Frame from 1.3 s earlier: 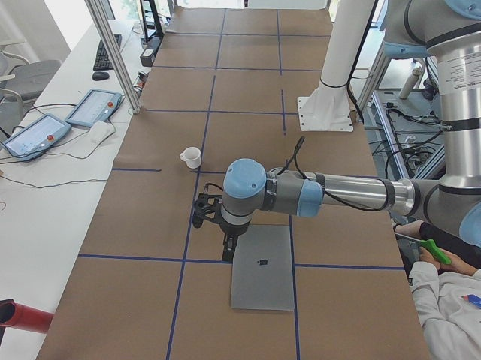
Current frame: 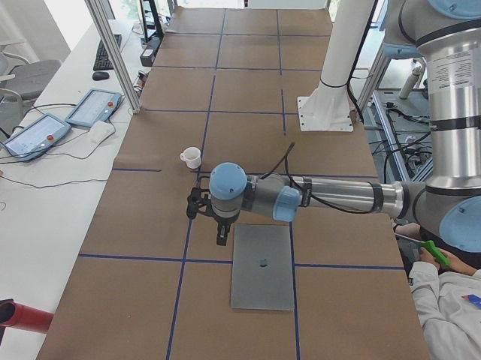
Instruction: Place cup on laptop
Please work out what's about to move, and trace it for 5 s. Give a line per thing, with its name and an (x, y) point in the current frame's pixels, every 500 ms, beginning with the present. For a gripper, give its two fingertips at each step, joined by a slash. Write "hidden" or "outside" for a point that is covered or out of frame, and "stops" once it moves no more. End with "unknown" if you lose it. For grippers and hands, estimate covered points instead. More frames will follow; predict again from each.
white cup: (192, 157) (192, 157) (192, 157) (192, 157) (192, 157) (192, 157) (192, 156) (215, 192) (242, 233) (260, 260) (263, 261)
robot gripper: (221, 245)/(222, 239) (198, 207)/(200, 202) (176, 169)/(177, 165) (174, 163)/(175, 158) (179, 165)/(180, 161) (179, 163)/(180, 160) (177, 159)/(178, 157) (201, 198)/(202, 195) (228, 243)/(229, 239) (247, 271)/(248, 268) (250, 273)/(251, 269)

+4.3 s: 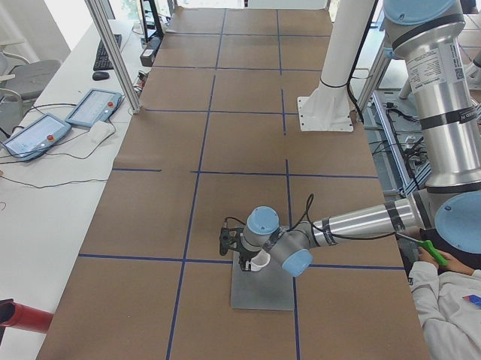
robot gripper: (246, 271)/(247, 267) (249, 272)/(250, 269) (252, 274)/(252, 270) (249, 271)/(250, 266) (246, 268)/(247, 262) (238, 264)/(239, 258) (226, 259)/(227, 253) (228, 259)/(229, 253) (233, 260)/(234, 254) (236, 259)/(237, 253) (235, 257)/(236, 251)

